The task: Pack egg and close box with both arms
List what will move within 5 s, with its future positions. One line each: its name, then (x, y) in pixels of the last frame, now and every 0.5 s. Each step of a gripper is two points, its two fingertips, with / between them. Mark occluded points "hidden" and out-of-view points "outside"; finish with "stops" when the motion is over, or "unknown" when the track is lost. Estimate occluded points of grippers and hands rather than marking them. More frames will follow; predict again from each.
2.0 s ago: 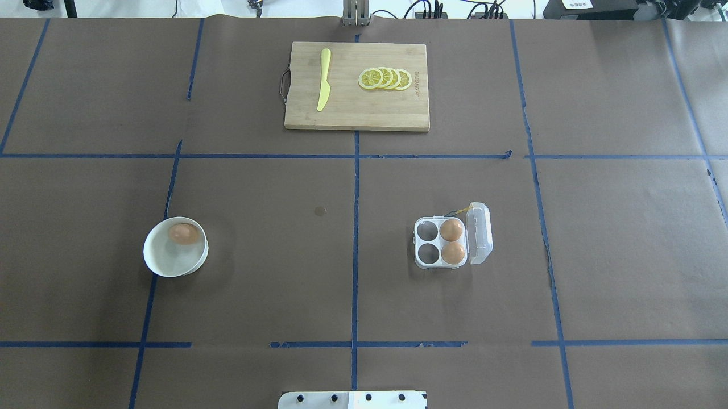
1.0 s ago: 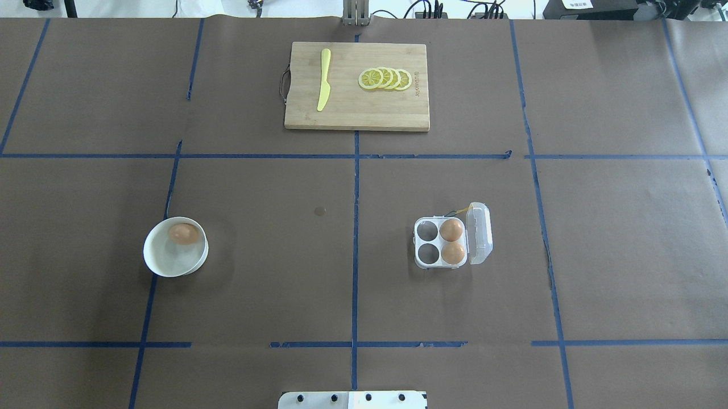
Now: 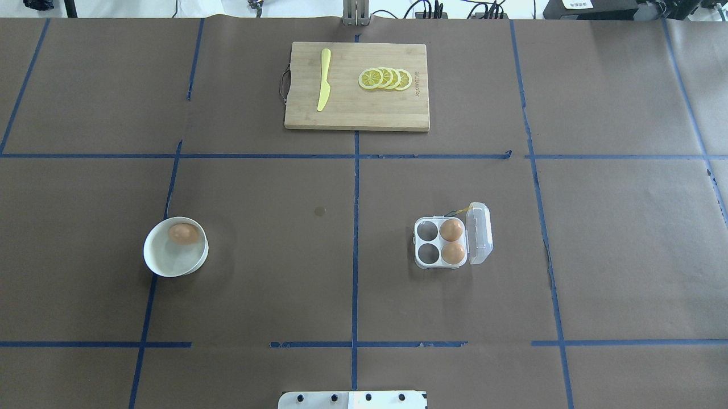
robot's left gripper: outside (74, 124)/(88, 162) (162, 178)/(175, 207) (175, 201)/(185, 229) (182, 216)/(191, 242) (183, 219)/(191, 245) (181, 222)/(189, 247) (182, 224)/(190, 249) (187, 230)/(194, 254) stops

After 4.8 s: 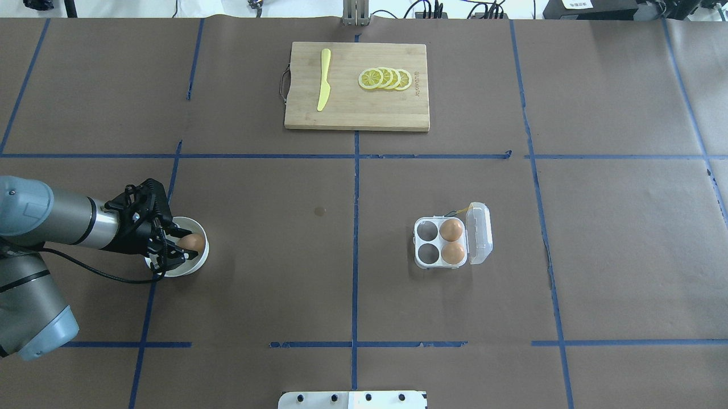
brown egg: (191, 243) (192, 236) (198, 208) (253, 209) (323, 220) (393, 232) (420, 237) (426, 239) (433, 241) (432, 246) (431, 251)
robot's left gripper: (189, 235)/(195, 254) (190, 231)/(194, 250) (193, 196)/(197, 217) (256, 168)/(261, 190) (342, 186)/(350, 208) (402, 222)/(412, 242) (424, 226)/(436, 245) (429, 225)/(441, 244) (424, 221)/(442, 250) (418, 215)/(441, 253) (406, 194)/(429, 231)

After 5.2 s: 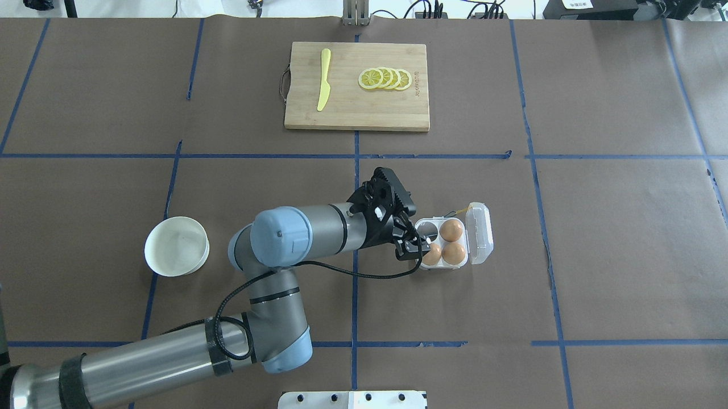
robot's left gripper: (390, 182)/(414, 219) (290, 132)/(317, 167) (117, 30)/(151, 69) outside outside outside outside outside outside stops
robot's right gripper: outside outside outside outside outside outside outside (636, 206)/(636, 206) (511, 216)/(511, 216) (453, 221)/(453, 221) (476, 209)/(476, 209)

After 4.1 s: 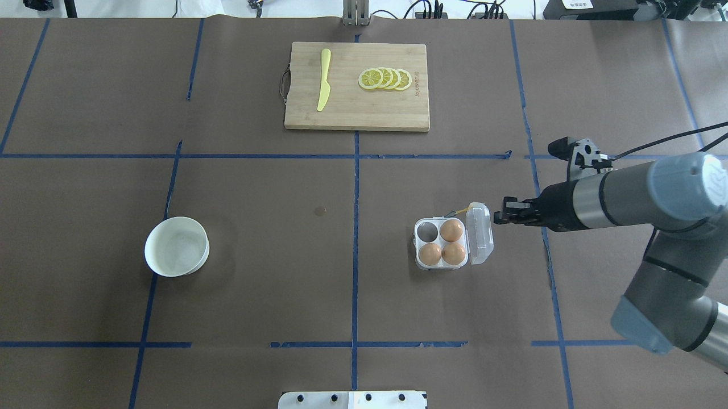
robot's right gripper: (498, 217)/(498, 217) (452, 221)/(452, 221) (481, 207)/(481, 207) (553, 183)/(564, 184) (668, 169)/(711, 162) outside outside stops

